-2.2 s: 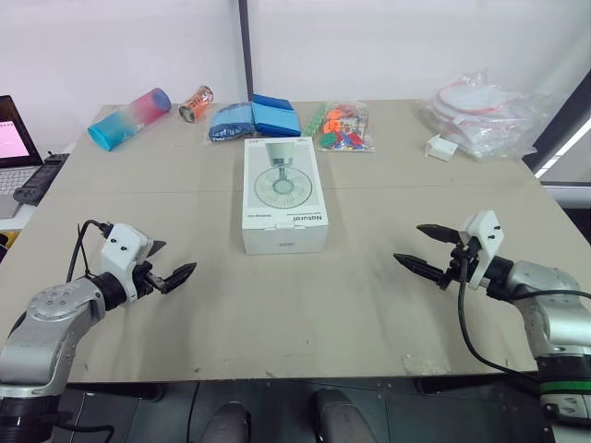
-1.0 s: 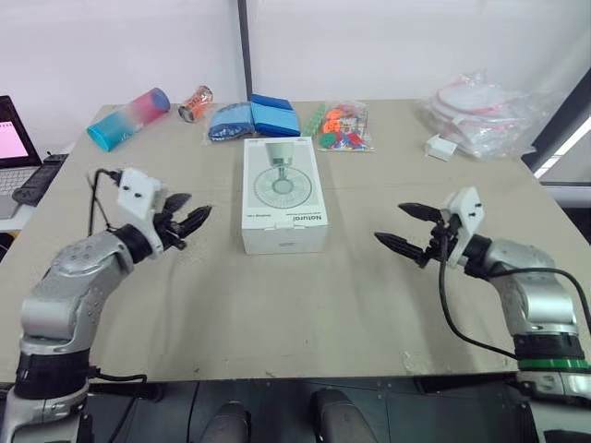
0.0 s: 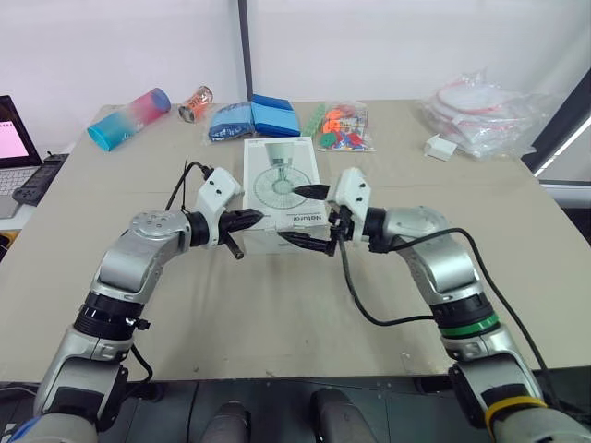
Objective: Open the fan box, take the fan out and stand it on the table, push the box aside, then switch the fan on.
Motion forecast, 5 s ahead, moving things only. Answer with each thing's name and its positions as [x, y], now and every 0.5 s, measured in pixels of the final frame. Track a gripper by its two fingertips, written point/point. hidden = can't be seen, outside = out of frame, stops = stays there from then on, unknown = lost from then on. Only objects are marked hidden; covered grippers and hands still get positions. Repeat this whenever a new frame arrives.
right gripper: [292, 190]/[277, 233] [288, 183]/[277, 228] [291, 182]/[282, 227] [286, 186]/[280, 232] [290, 178]/[283, 225] [291, 179]/[284, 226] [289, 184]/[281, 229] [289, 174]/[281, 221] [300, 158]/[287, 206] [307, 207]/[302, 252] [323, 223]/[316, 261]

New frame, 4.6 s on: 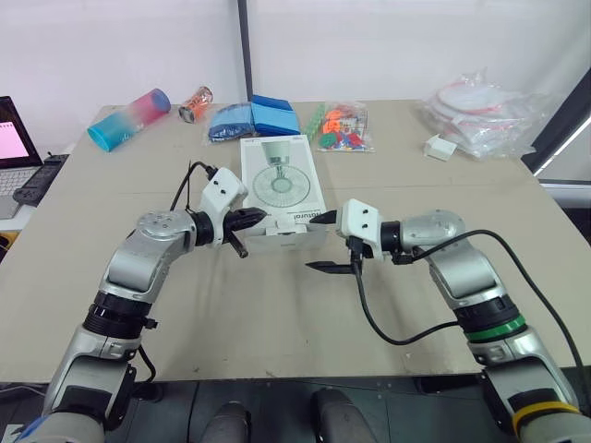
left gripper: [268, 213]/[265, 216] [267, 213]/[264, 216] [266, 213]/[263, 216] [264, 213]/[261, 216] [262, 213]/[260, 216] [257, 209]/[254, 212] [245, 199]/[242, 202] [239, 187]/[237, 191] [258, 183]/[256, 186] [264, 191]/[261, 194] [265, 199]/[262, 203]
right gripper: [308, 221]/[306, 264] [326, 224]/[319, 260] [338, 228]/[326, 258] [326, 236]/[313, 264] [322, 241]/[311, 271] [320, 233]/[312, 258] [316, 215]/[311, 226] [312, 196]/[310, 198] [306, 199]/[305, 202] [298, 208]/[297, 210] [293, 219]/[292, 221]

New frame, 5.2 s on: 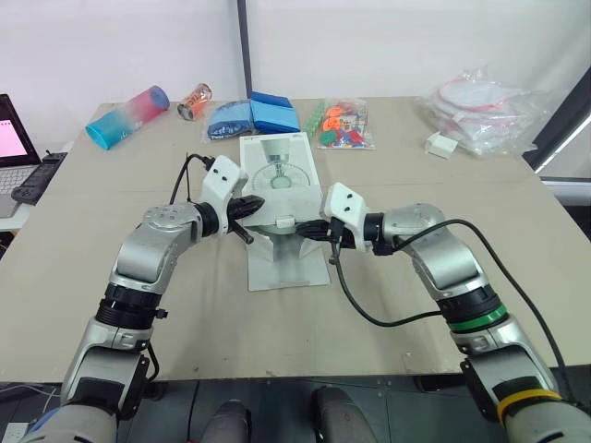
white fan box: [284, 200] [284, 200] [282, 200] [279, 200] [276, 200] [265, 202] stops
mint green desk fan: [283, 198] [283, 198] [280, 198] [277, 197] [274, 196] [265, 198] stops
left gripper: [265, 199]/[262, 203] [265, 200]/[262, 204] [264, 200]/[261, 204] [263, 200]/[260, 203] [261, 199]/[258, 203] [254, 199]/[251, 203] [254, 200]/[251, 204] [254, 200]/[251, 204] [254, 200]/[251, 204] [250, 199]/[248, 203] [248, 205]/[246, 209]
right gripper: [296, 227]/[295, 230] [311, 235]/[310, 238] [317, 231]/[317, 234] [320, 221]/[320, 224] [321, 212]/[321, 215] [306, 218]/[306, 220] [309, 214]/[308, 216] [299, 192]/[298, 195] [289, 171]/[288, 174] [283, 186]/[282, 189] [281, 203]/[280, 206]

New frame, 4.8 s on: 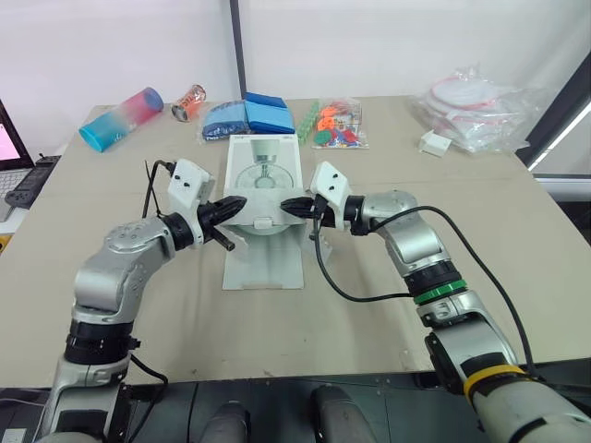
left gripper: [247, 198]/[245, 202] [250, 213]/[248, 217] [254, 228]/[251, 231] [238, 236]/[235, 240] [208, 233]/[205, 235] [201, 223]/[198, 226] [206, 220]/[204, 223] [214, 217]/[212, 221] [221, 215]/[219, 220] [221, 215]/[220, 219] [243, 224]/[242, 229]

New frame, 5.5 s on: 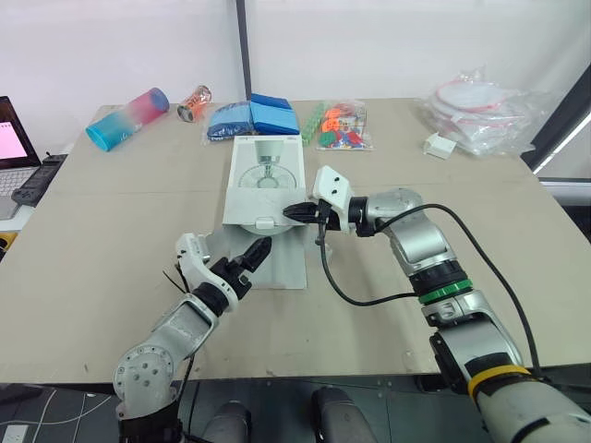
mint green desk fan: [266, 198] [268, 198] [269, 197] [272, 196] [274, 195] [274, 207] [273, 226] stops
left gripper: [270, 236]/[271, 243] [272, 227]/[274, 233] [278, 221]/[279, 227] [275, 219]/[276, 225] [273, 217]/[274, 222] [272, 235]/[272, 240] [280, 266]/[279, 269] [255, 257]/[254, 262] [243, 238]/[244, 245] [261, 235]/[260, 241] [258, 235]/[257, 240]

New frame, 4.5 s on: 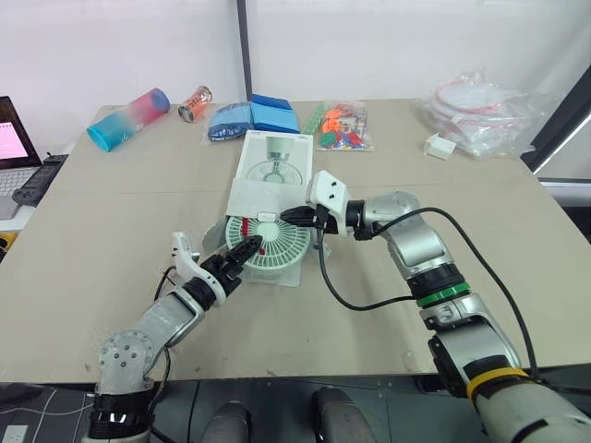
mint green desk fan: [271, 227] [271, 225] [268, 246] [268, 262] [263, 272] [259, 278] [260, 278] [263, 277] [263, 275] [264, 271] [264, 263]
left gripper: [261, 235]/[260, 241] [258, 235]/[257, 240] [252, 266]/[252, 270] [263, 298]/[262, 302] [196, 275]/[209, 302] [162, 262]/[171, 263] [194, 281]/[198, 251] [211, 291]/[223, 275] [219, 291]/[230, 278] [225, 290]/[236, 279] [228, 285]/[231, 262]
right gripper: [280, 214]/[279, 217] [281, 213]/[280, 216] [282, 215]/[281, 217] [279, 217]/[278, 219] [291, 199]/[289, 214] [306, 205]/[307, 241] [314, 220]/[316, 268] [315, 215]/[315, 264] [315, 214]/[315, 263] [314, 214]/[314, 263] [318, 203]/[317, 251]

